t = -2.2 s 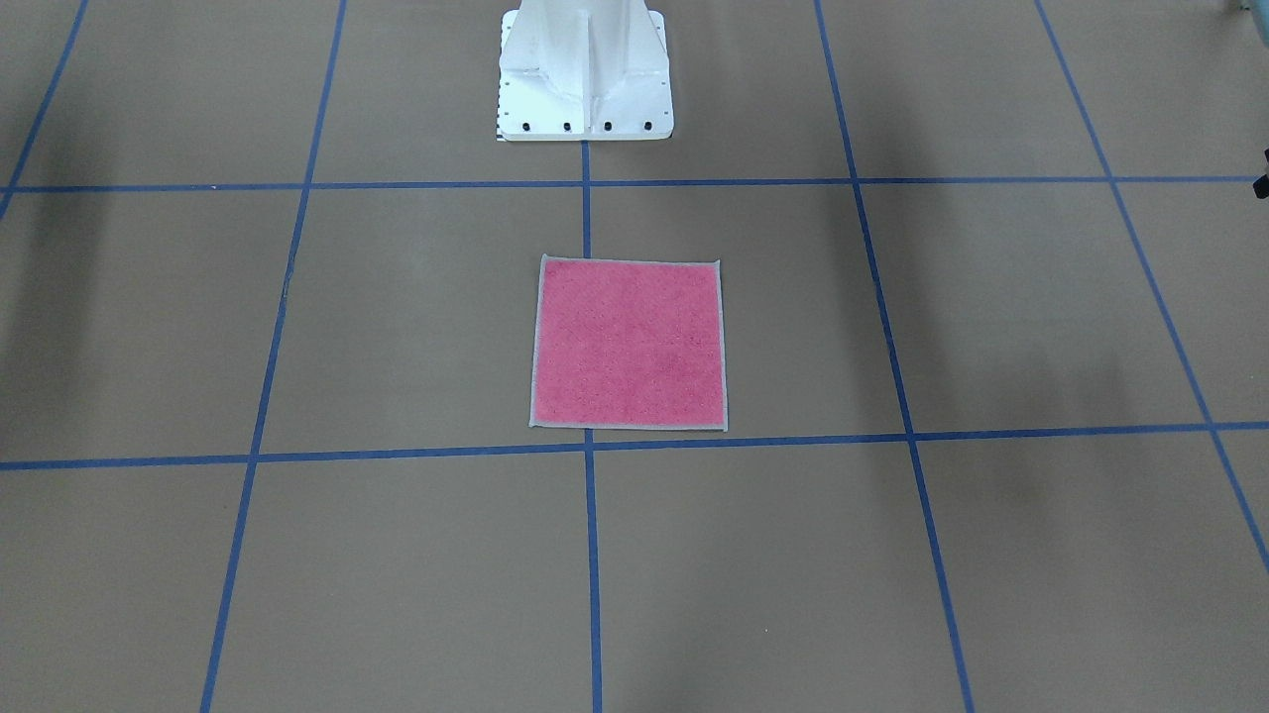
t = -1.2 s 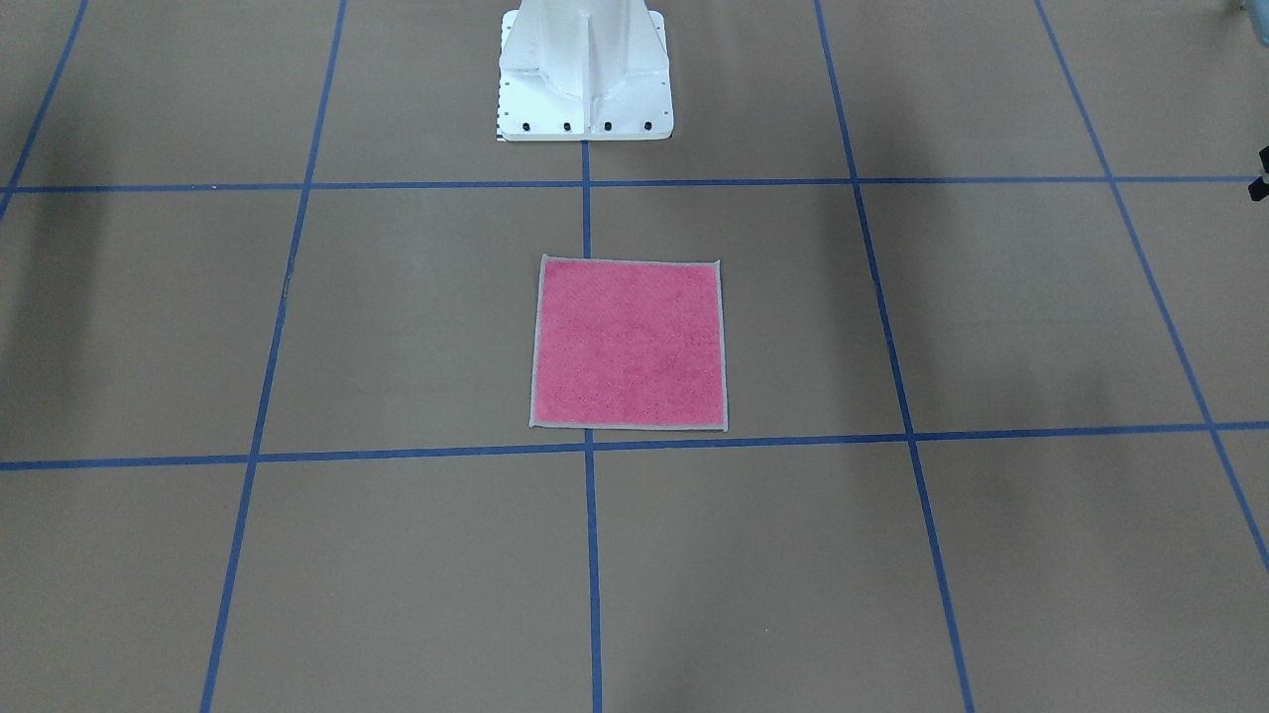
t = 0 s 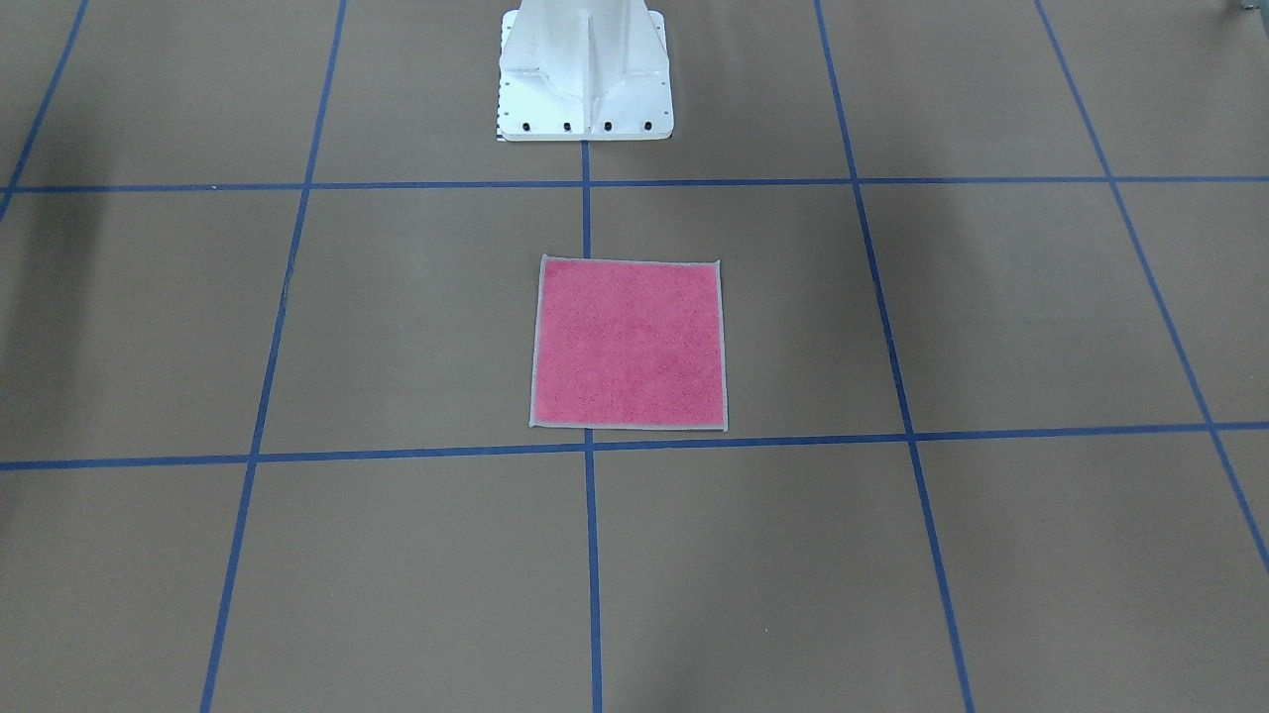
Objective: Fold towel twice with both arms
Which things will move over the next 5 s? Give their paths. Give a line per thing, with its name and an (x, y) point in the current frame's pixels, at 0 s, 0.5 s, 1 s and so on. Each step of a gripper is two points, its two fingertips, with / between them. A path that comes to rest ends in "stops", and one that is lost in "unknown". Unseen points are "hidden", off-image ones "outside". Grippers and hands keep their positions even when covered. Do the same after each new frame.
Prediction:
robot's left gripper: outside (1243, 293)/(1159, 267) (1037, 287)/(975, 265) (871, 283)/(819, 275) (768, 264)/(721, 262) (736, 269)/(692, 272) (725, 279)/(682, 284) (719, 280)/(685, 284) (713, 273)/(681, 276) (712, 272)/(688, 275) (709, 274)/(697, 275)
robot's right gripper: outside outside (57, 297)/outside (256, 277)/(212, 274) (366, 252)/(337, 243) (452, 245)/(420, 232) (491, 230)/(455, 219) stops

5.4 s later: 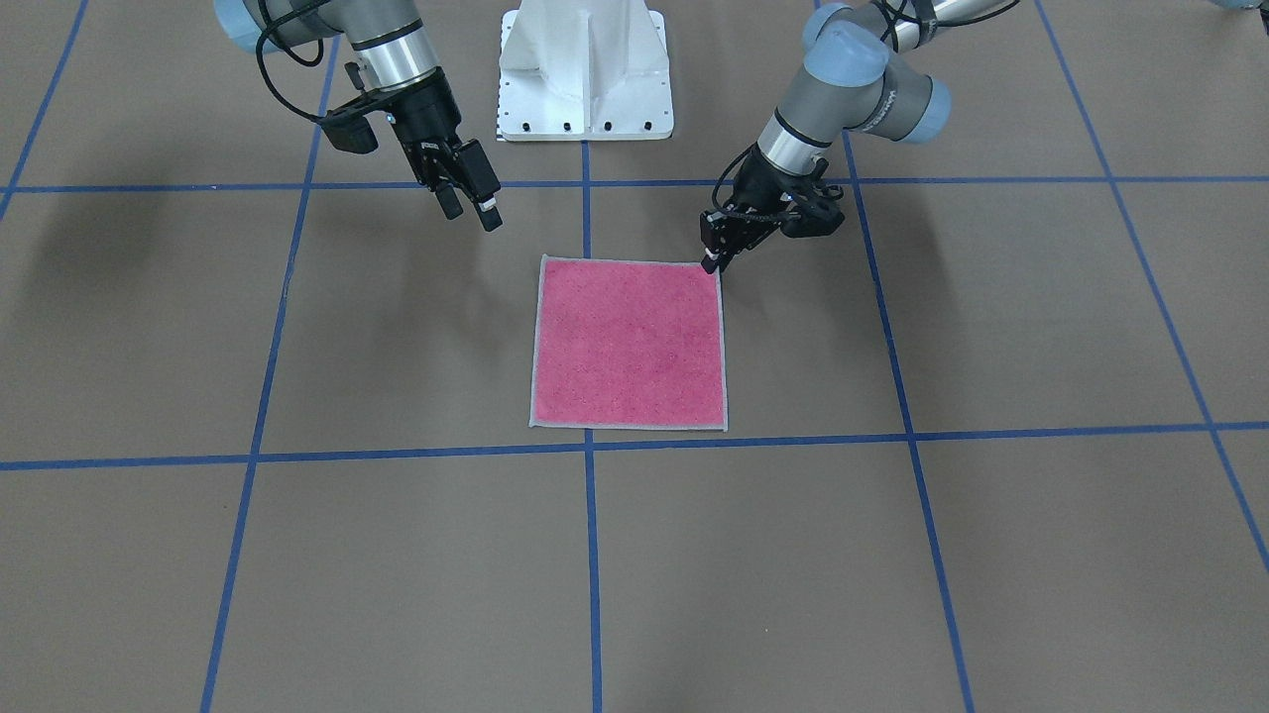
pink and grey towel: (629, 343) (629, 343) (629, 343) (629, 343) (629, 343) (629, 343) (629, 343) (629, 343) (628, 342) (617, 329) (606, 317)
robot's left gripper: (715, 272)/(704, 273) (712, 271)/(708, 272) (710, 272)/(710, 272) (710, 273)/(710, 273) (711, 273)/(711, 273) (711, 274)/(711, 274) (712, 274)/(711, 274) (710, 273)/(710, 273) (709, 272)/(709, 272) (704, 270)/(703, 270) (686, 246)/(686, 246)
robot's right gripper: (494, 228)/(457, 218) (494, 232)/(457, 221) (514, 248)/(476, 235) (546, 263)/(512, 247) (553, 271)/(528, 256) (560, 275)/(541, 262) (558, 277)/(543, 267) (557, 271)/(544, 262) (556, 267)/(548, 262) (544, 260)/(544, 260) (519, 234)/(519, 234)

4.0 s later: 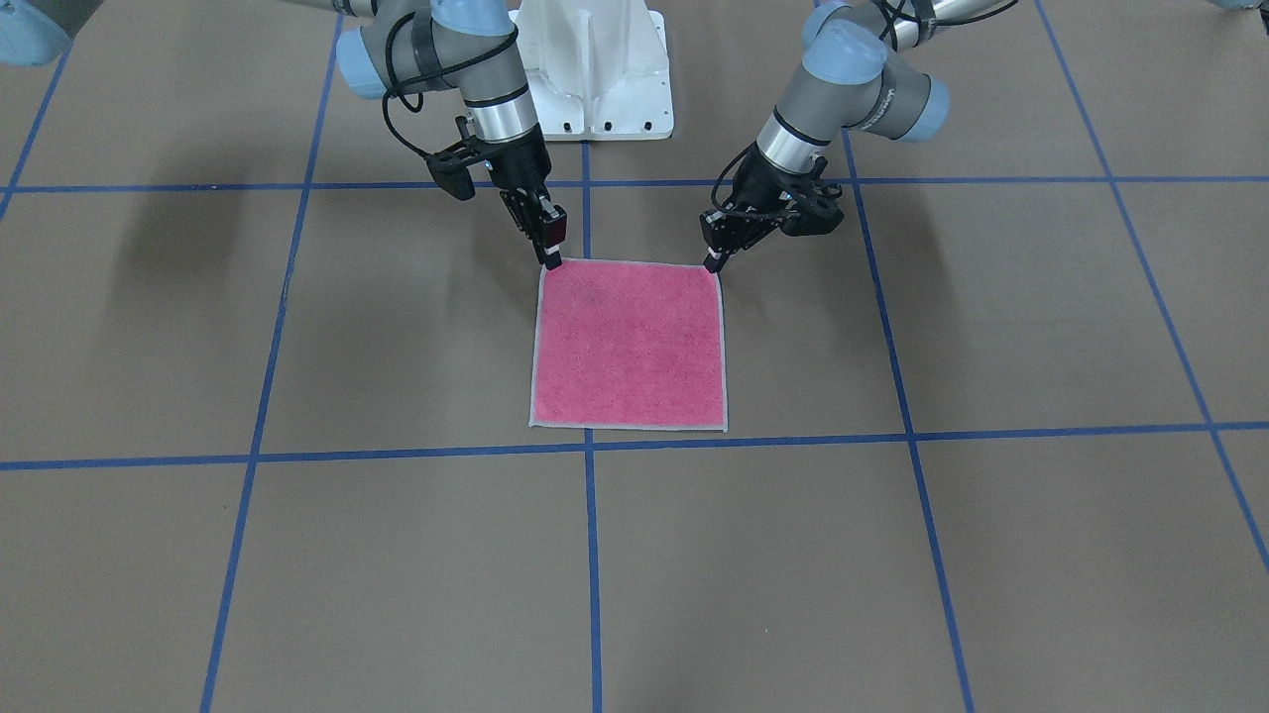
pink and grey towel: (629, 343) (617, 330) (606, 317) (601, 314) (601, 320) (601, 325) (600, 334) (599, 342) (599, 351) stops
robot's left gripper: (709, 272)/(709, 272) (704, 270)/(704, 270) (687, 247)/(687, 247) (670, 218)/(670, 218) (654, 238)/(654, 237) (660, 260)/(660, 260) (673, 280)/(673, 280) (676, 304)/(676, 304) (681, 317)/(681, 317) (686, 326)/(686, 327) (680, 335)/(680, 335)
robot's right gripper: (556, 268)/(548, 262) (545, 261)/(545, 261) (520, 235)/(520, 235) (511, 227)/(511, 227) (506, 255)/(506, 255) (510, 285)/(510, 285) (505, 293)/(505, 293) (503, 305)/(503, 305) (505, 323)/(505, 323) (502, 330)/(502, 330) (508, 334)/(508, 334)

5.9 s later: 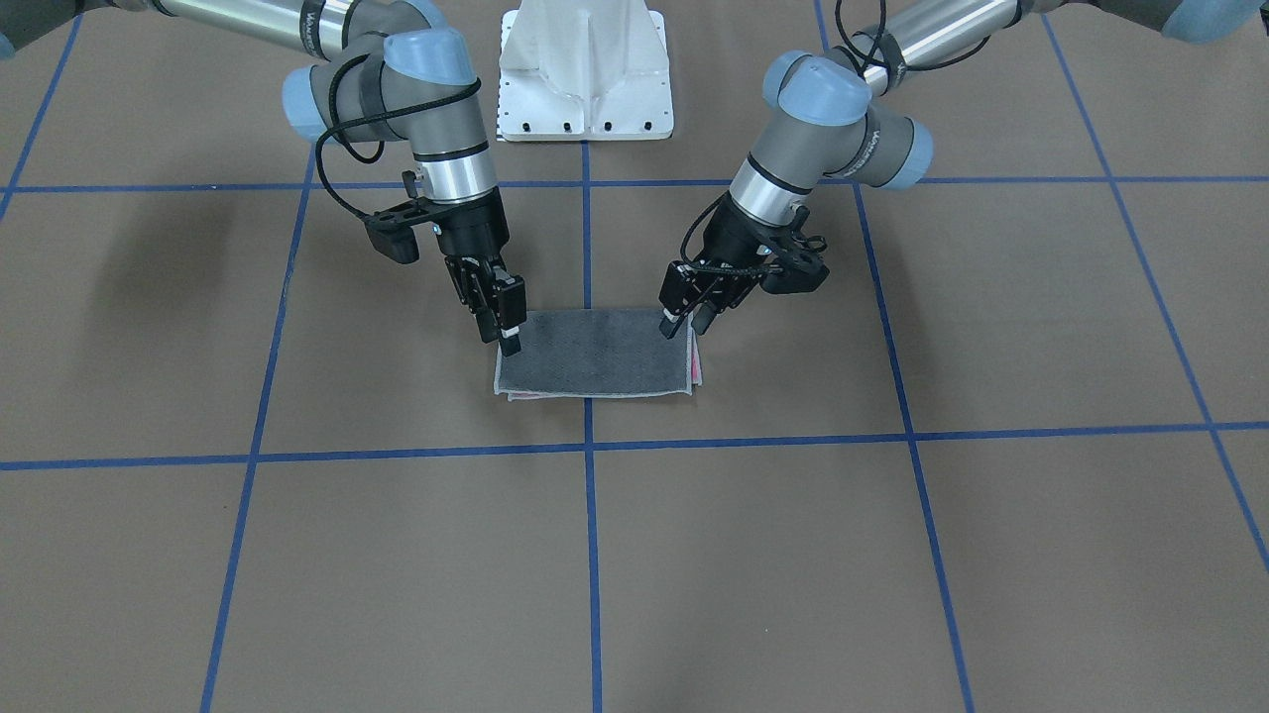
robot's left gripper: (695, 337)/(668, 340) (706, 336)/(668, 340) (722, 317)/(674, 323) (718, 313)/(670, 319) (712, 316)/(668, 322) (700, 314)/(666, 319) (696, 316)/(667, 320) (693, 317)/(670, 321) (690, 319)/(673, 321) (688, 319)/(677, 321) (687, 317)/(686, 317)
robot's right gripper: (514, 357)/(494, 344) (515, 366)/(471, 344) (441, 401)/(379, 377) (296, 429)/(212, 418) (216, 430)/(122, 430) (210, 425)/(116, 426) stops

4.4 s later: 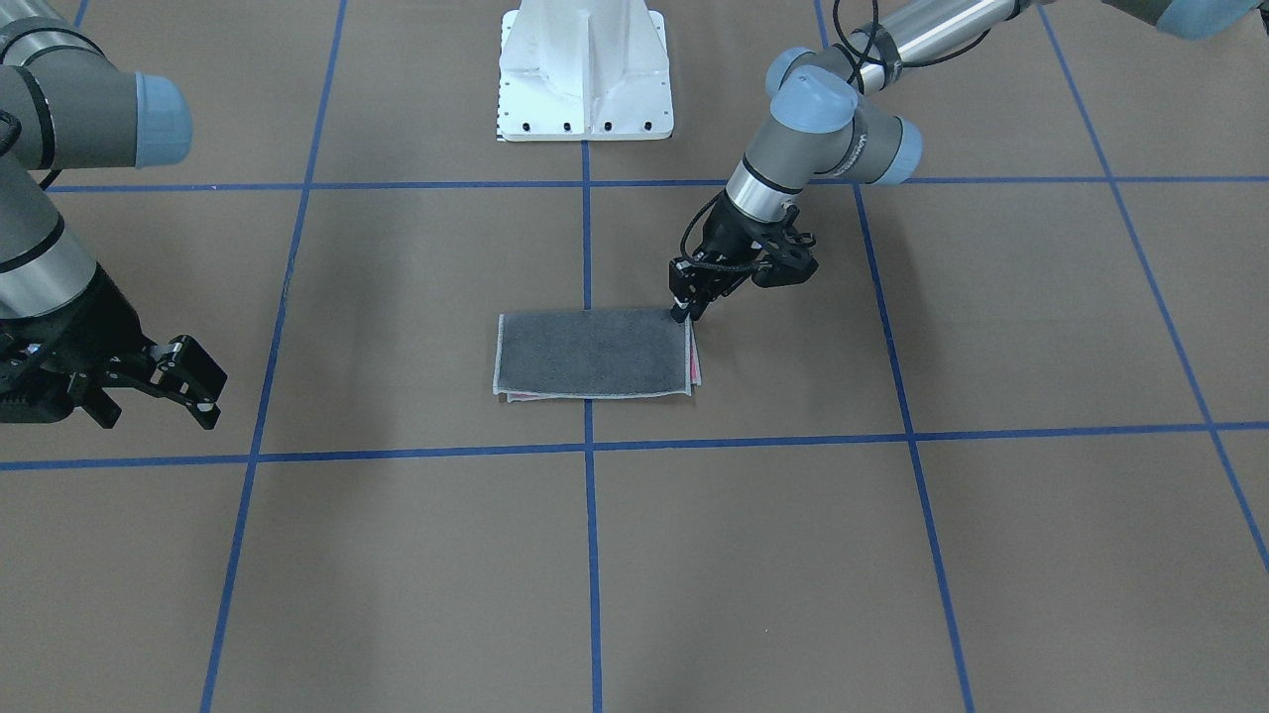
pink and grey towel: (597, 353) (610, 347) (623, 342) (636, 337) (621, 340) (601, 344) (591, 342) (584, 339) stops
robot's left gripper: (689, 319)/(676, 322) (685, 319)/(684, 319) (709, 300)/(708, 300) (713, 297)/(712, 297) (658, 304)/(657, 304) (586, 316)/(585, 317) (545, 318)/(544, 318) (535, 308)/(534, 308) (535, 303)/(528, 303) (565, 296)/(502, 289) (649, 312)/(579, 305)
robot's right gripper: (209, 424)/(115, 424) (209, 424)/(114, 425) (205, 426)/(110, 426) (203, 426)/(108, 427) (204, 426)/(109, 427) (204, 426)/(109, 427) (203, 427)/(108, 427) (203, 427)/(108, 427) (202, 427)/(107, 427) (201, 427)/(106, 427) (127, 432)/(27, 432)

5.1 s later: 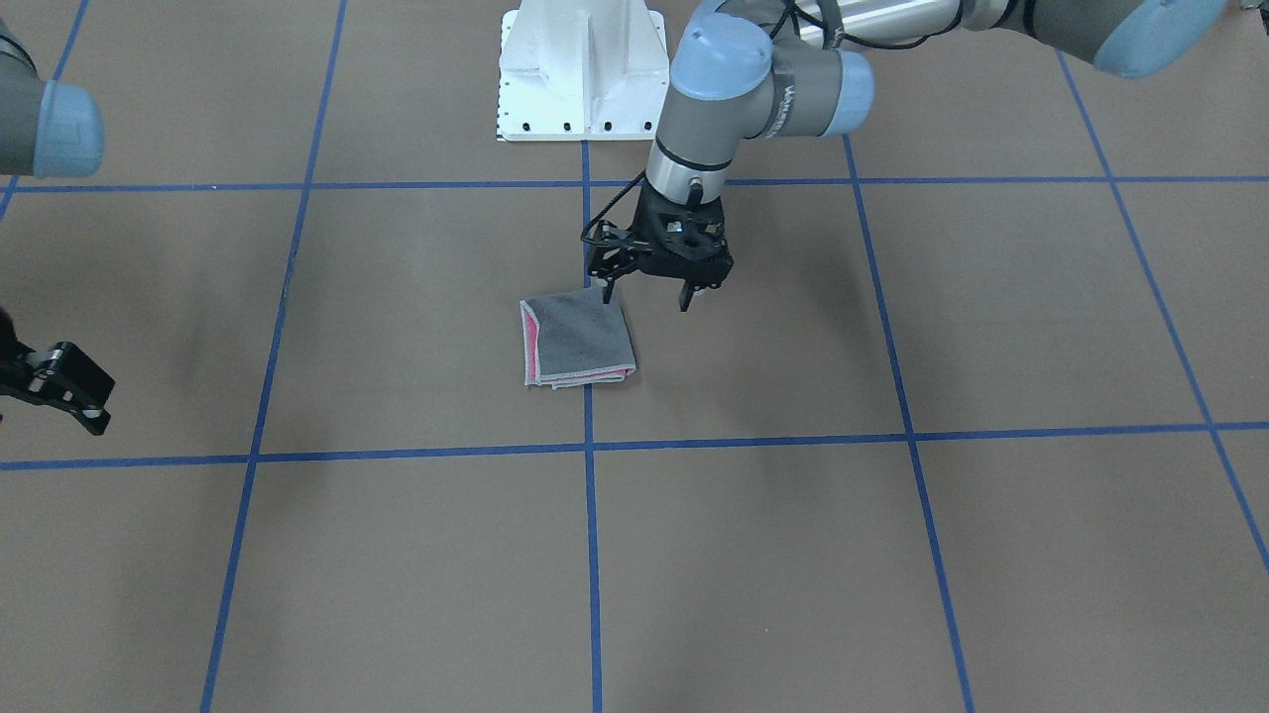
robot's left gripper: (675, 310)/(604, 303) (874, 288)/(798, 275) (1096, 283)/(1013, 261) outside/(1216, 238) outside outside outside stops
robot's right gripper: (101, 430)/outside outside outside outside outside outside stops

